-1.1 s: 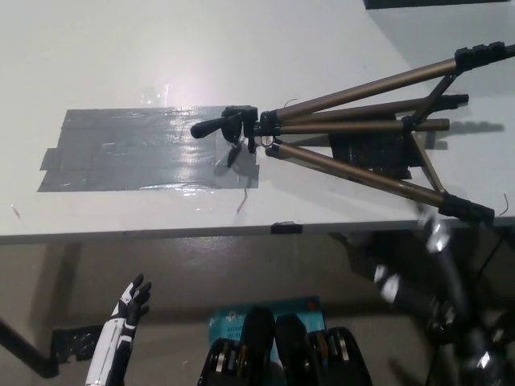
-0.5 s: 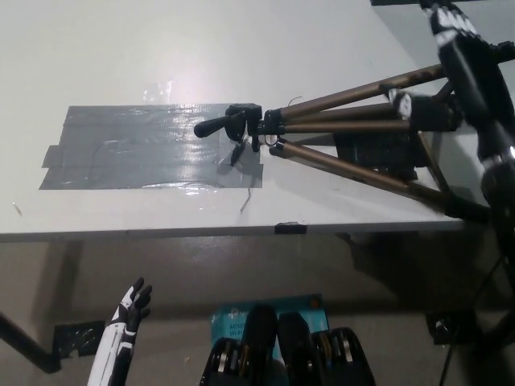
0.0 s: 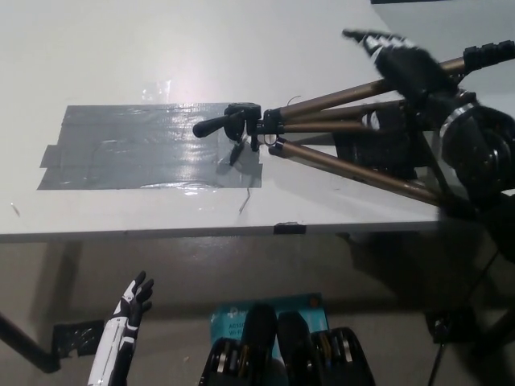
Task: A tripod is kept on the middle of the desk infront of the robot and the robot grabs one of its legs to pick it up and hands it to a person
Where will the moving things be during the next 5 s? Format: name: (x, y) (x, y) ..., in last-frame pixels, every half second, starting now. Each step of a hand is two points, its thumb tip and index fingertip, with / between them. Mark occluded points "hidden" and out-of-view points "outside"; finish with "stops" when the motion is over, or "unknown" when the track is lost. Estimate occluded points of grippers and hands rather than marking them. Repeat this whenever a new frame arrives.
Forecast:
bronze and black tripod: (362, 127) (364, 125) (370, 122) (373, 120) (367, 113) (340, 102) (299, 109) (282, 122) (290, 105) (278, 71) hidden
left robot hand: (144, 273)/(153, 281) (144, 273)/(152, 281) (144, 272)/(153, 280) (145, 271)/(154, 280) (148, 270)/(159, 280) (153, 272)/(167, 286) (159, 282)/(175, 298) (168, 286)/(183, 304) (168, 286)/(184, 305) (170, 285)/(186, 306) (165, 284)/(173, 294)
right robot hand: (359, 120)/(343, 33) (355, 141)/(329, 69) (363, 122)/(338, 63) (373, 108)/(354, 67) (373, 89)/(361, 70) (356, 59)/(341, 38) (328, 29)/(311, 5) (299, 50)/(266, 1) (317, 53)/(301, 6) (313, 33)/(311, 0) (311, 96)/(291, 5)
human hand: outside outside outside outside outside outside outside (257, 76)/(272, 105) (253, 77)/(261, 102) (262, 39)/(270, 64) outside

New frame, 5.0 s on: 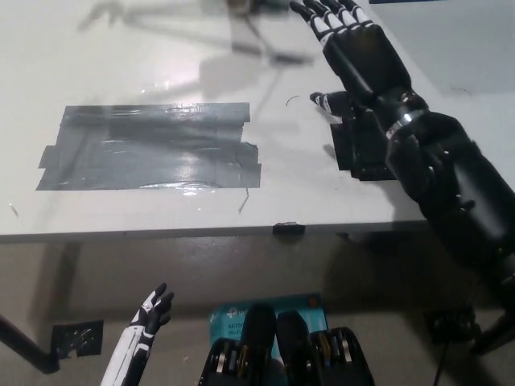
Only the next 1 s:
left robot hand: (165, 284)/(173, 294) (166, 274)/(174, 283) (166, 266)/(174, 276)
right robot hand: (311, 96)/(291, 5) (348, 121)/(332, 6) (368, 231)/(388, 110)

